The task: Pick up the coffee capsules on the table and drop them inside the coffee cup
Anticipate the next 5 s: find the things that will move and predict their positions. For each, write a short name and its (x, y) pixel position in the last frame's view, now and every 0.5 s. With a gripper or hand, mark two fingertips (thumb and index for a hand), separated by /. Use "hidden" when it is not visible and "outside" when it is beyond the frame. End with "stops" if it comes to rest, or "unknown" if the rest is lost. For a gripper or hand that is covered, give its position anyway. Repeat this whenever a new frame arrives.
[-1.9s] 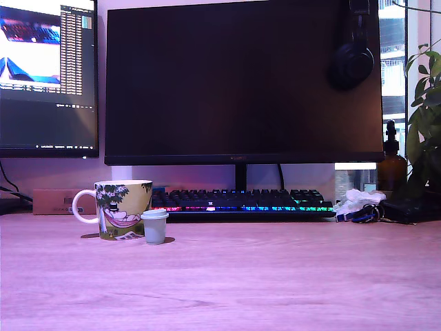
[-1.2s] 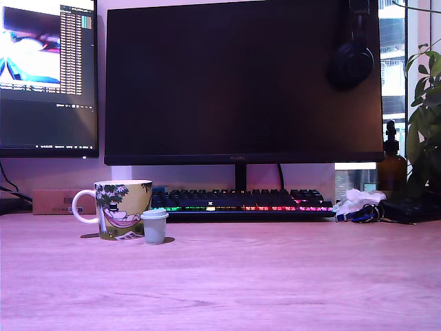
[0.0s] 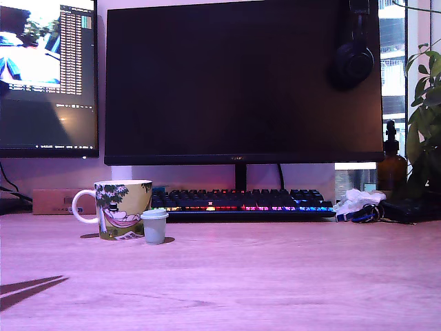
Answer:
white coffee capsule: (155, 226) (155, 226) (155, 226) (155, 226) (155, 226) (155, 226) (155, 226) (156, 226) (156, 226) (160, 214) (164, 202)
gripper: outside/(1, 88) (28, 115)/(50, 99) (52, 161)/(83, 151) (94, 182)/(125, 178) (99, 211)/(130, 210) (123, 225)/(152, 224) (136, 226)/(162, 224) (147, 240)/(173, 240) (154, 237)/(179, 236) (158, 236)/(174, 236) (165, 234)/(176, 234)

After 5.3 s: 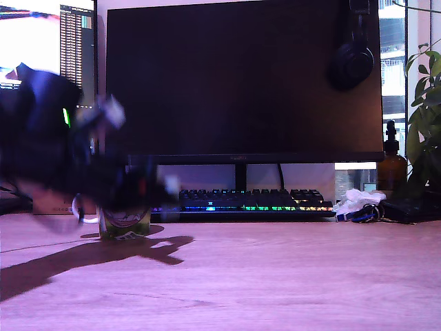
white coffee capsule: (167, 194) (163, 135) (110, 143) (107, 146) (105, 151) hidden hidden hidden hidden hidden hidden
blue coffee capsule: hidden hidden hidden hidden (232, 234) (268, 256) (292, 270) stops
human hand: outside outside outside outside (252, 230)/(213, 217) (286, 269)/(253, 249) outside outside outside outside outside
gripper: (172, 209)/(183, 207) (162, 144)/(172, 140) (111, 152)/(122, 149) (110, 155)/(121, 152) (110, 153)/(122, 150) (110, 153)/(133, 147) (125, 158)/(134, 154) (130, 134)/(130, 133) (129, 124)/(129, 124) (117, 102)/(117, 102) (97, 103)/(97, 103)

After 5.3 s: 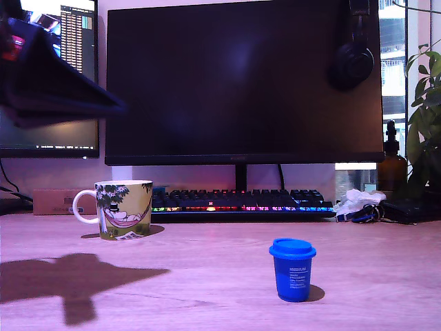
gripper: (121, 109)/(121, 109) (161, 100)/(161, 100) (161, 152)/(161, 152) (154, 168)/(157, 165) (160, 219)/(165, 225) (181, 236)/(188, 243) (192, 215)/(205, 224) (224, 229)/(242, 241) (263, 252)/(286, 269) (294, 238)/(322, 251) (298, 280)/(327, 301)

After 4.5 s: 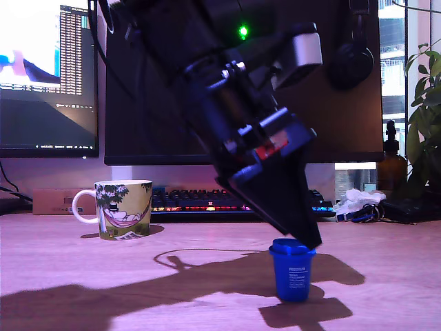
blue coffee capsule: (292, 270) (292, 270) (292, 270) (293, 272) (298, 246) (257, 194) (198, 181) (127, 157) (72, 124) (64, 124) (83, 119)
gripper: (294, 238)/(322, 251) (298, 280)/(327, 301) (306, 270)/(334, 288) (311, 273)/(328, 284) (316, 249)/(334, 257) (267, 195)/(282, 195) (204, 184)/(218, 181) (130, 163)/(142, 157) (80, 135)/(93, 128) (72, 135)/(86, 128) (88, 129)/(103, 122)

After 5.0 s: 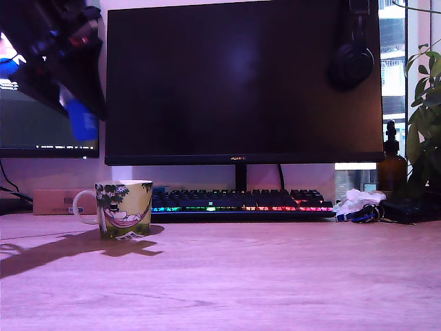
blue coffee capsule: (83, 119) (88, 155) (96, 162) (107, 155) (114, 166) (116, 163) (116, 162) hidden hidden hidden hidden
gripper: (88, 129)/(103, 122) (98, 155)/(114, 150) (103, 162)/(118, 158) (111, 136)/(127, 133) (119, 163)/(134, 161) (120, 159)/(135, 157) (120, 159)/(135, 157) (115, 160)/(143, 155) (114, 168)/(135, 165) (103, 126)/(104, 126) (50, 68)/(50, 68)

